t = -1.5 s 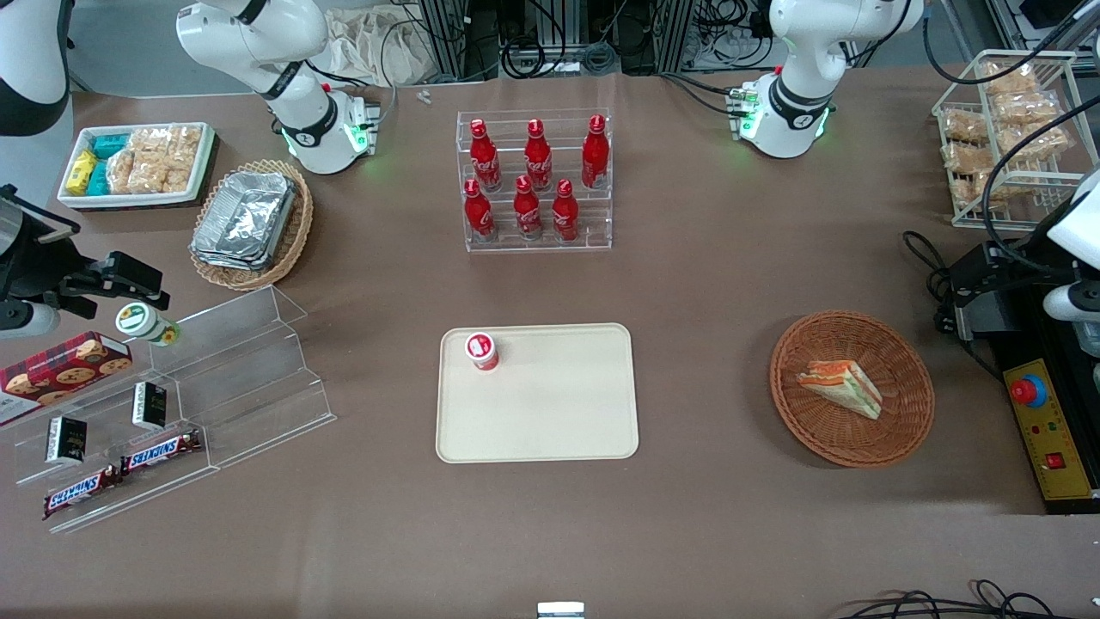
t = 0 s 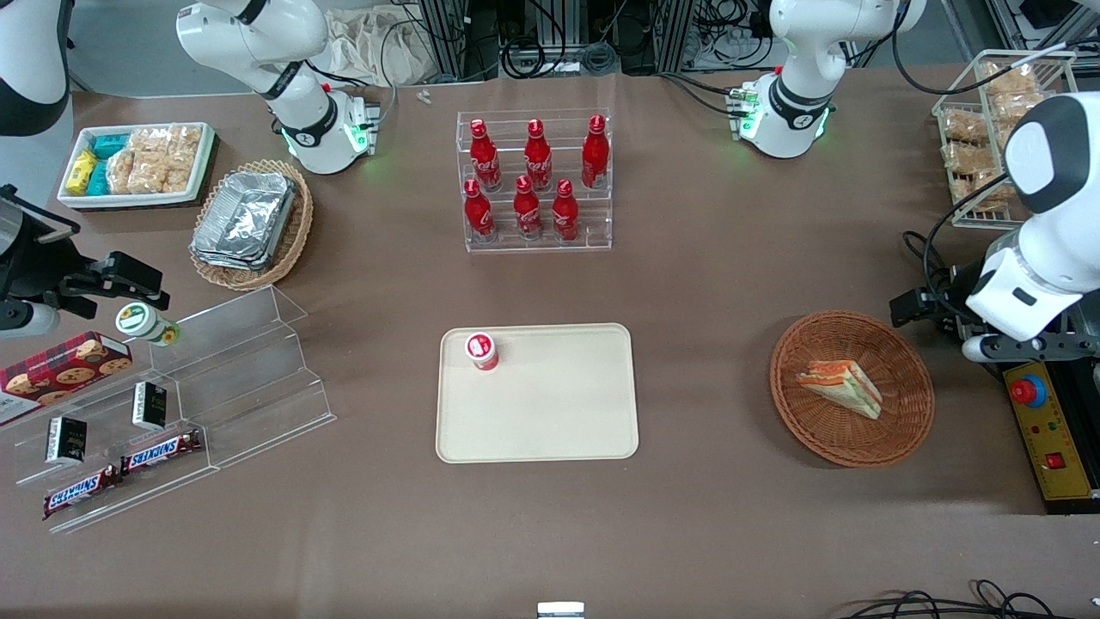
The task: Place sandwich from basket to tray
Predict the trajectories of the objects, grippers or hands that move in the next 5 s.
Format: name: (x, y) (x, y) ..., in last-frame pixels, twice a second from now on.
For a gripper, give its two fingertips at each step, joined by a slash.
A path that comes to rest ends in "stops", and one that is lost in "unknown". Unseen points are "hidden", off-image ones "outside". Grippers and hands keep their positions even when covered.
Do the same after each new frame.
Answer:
wrapped triangular sandwich: (842, 385) (842, 385) (842, 385) (842, 385) (850, 381) (858, 377) (904, 327) (875, 287) (737, 292) (637, 350) (603, 386)
gripper: (893, 324)/(954, 322) (867, 351)/(912, 327) (851, 387)/(877, 350) (843, 400)/(864, 361) (840, 405)/(857, 372) (866, 392)/(872, 377) (931, 340)/(937, 330) (873, 290)/(885, 284) (726, 283)/(738, 282) (622, 342)/(632, 342) (604, 382)/(612, 383)

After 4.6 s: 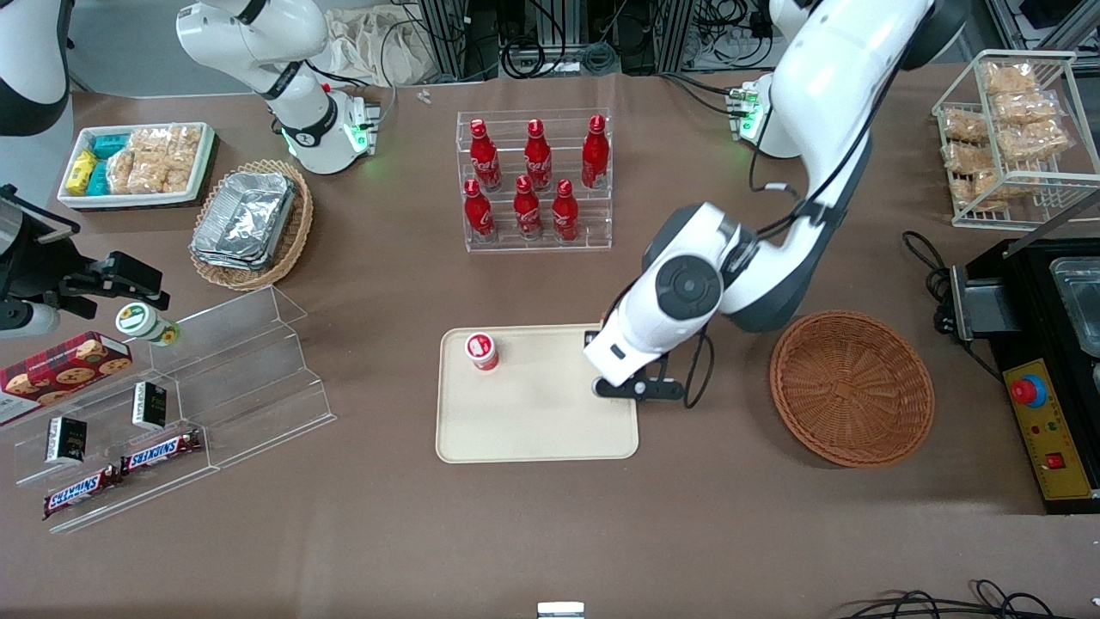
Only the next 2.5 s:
wrapped triangular sandwich: (608, 366) (601, 391) stops
gripper: (609, 356)/(618, 356) (601, 386)/(609, 387) (589, 379)/(626, 383) (643, 335)/(697, 341) (796, 292)/(862, 299) (863, 278)/(935, 278)

